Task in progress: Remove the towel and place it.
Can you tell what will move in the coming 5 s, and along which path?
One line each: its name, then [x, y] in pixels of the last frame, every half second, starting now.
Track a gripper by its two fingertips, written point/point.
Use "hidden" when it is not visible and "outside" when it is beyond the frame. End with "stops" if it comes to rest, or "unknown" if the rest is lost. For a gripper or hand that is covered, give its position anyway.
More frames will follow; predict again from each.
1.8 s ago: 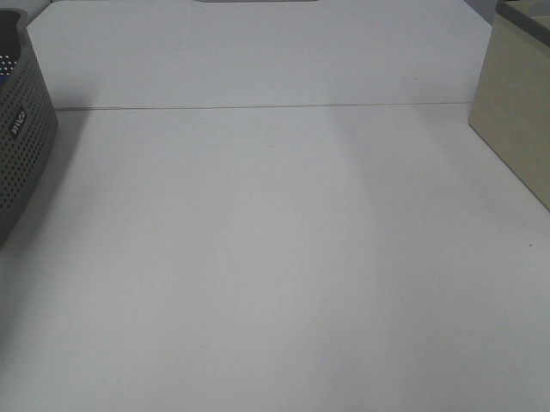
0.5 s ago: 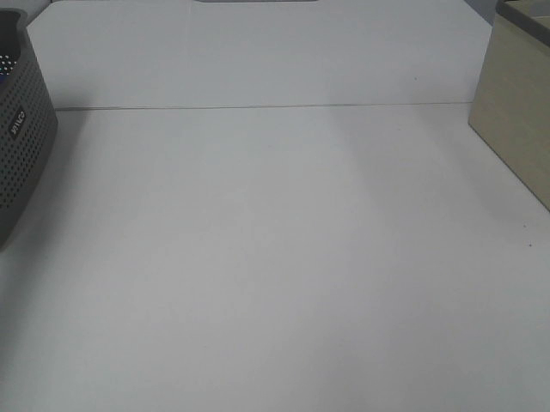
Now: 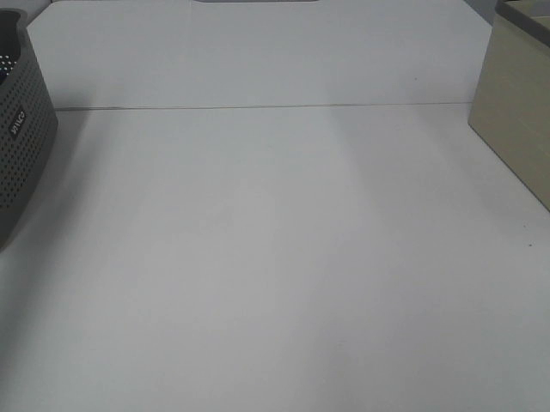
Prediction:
blue towel: hidden hidden hidden [17, 66] [57, 58] [92, 62] [113, 58] [120, 60] [144, 57] [168, 54] [221, 81]
right gripper: outside outside outside [432, 185]/[469, 137] [356, 87]/[373, 52] [266, 70]/[277, 43] [212, 65]/[222, 45] [204, 63]/[207, 56] [244, 53]/[247, 47] [284, 43]/[286, 37] outside

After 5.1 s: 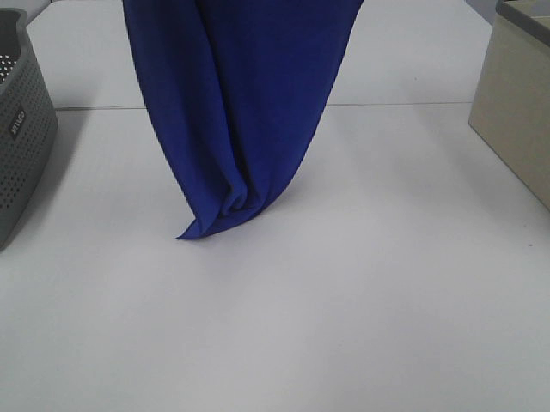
blue towel: [239, 93] [297, 93] [280, 90] [258, 69] [242, 54] [257, 62] [257, 71] [265, 65] [247, 69] [231, 92] [243, 130]

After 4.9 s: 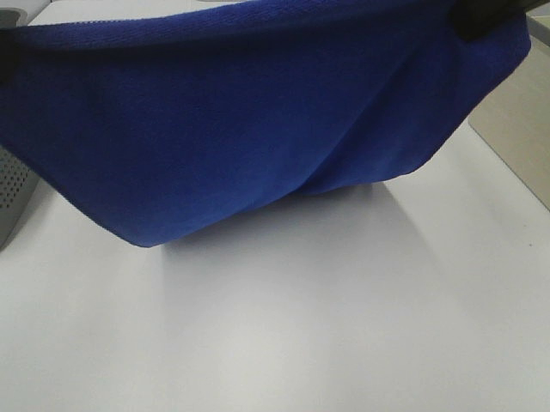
blue towel: [239, 105] [253, 201] [268, 265] [266, 294] [267, 294] [265, 294] [267, 294] [269, 294] [276, 294] [279, 294] [281, 294]
left gripper: [15, 69]/[10, 76] outside [5, 391]/[2, 397] outside outside outside outside outside outside outside outside
right gripper: [458, 31]/[464, 34] [446, 172]/[453, 175] [457, 327]/[464, 331] outside outside outside outside outside outside outside [438, 304]/[495, 301]

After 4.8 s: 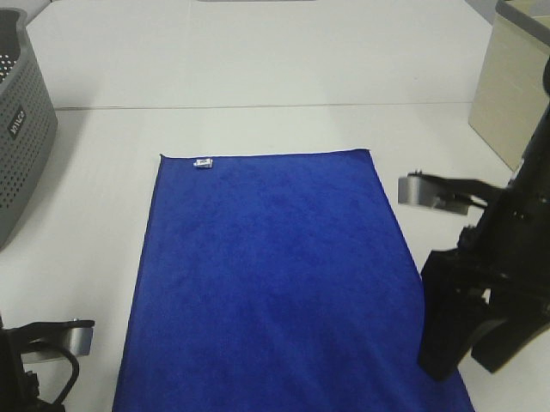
left gripper: outside [72, 392]/[35, 385] [143, 172]/[91, 169] [153, 162]/[104, 166] [165, 157]/[121, 166] [176, 159]/[135, 168] [178, 158]/[138, 167] [197, 161]/[159, 167] [215, 159]/[182, 161] [212, 148]/[192, 151] [209, 138]/[201, 140]
right gripper: [432, 375]/[487, 367] [447, 202]/[505, 207] [456, 106]/[500, 125] [435, 111]/[475, 126] [413, 126]/[449, 138] [389, 152]/[424, 161] [366, 157]/[401, 164] [344, 159]/[379, 164] [333, 158]/[364, 162] [339, 151]/[358, 154] [346, 143]/[352, 146]

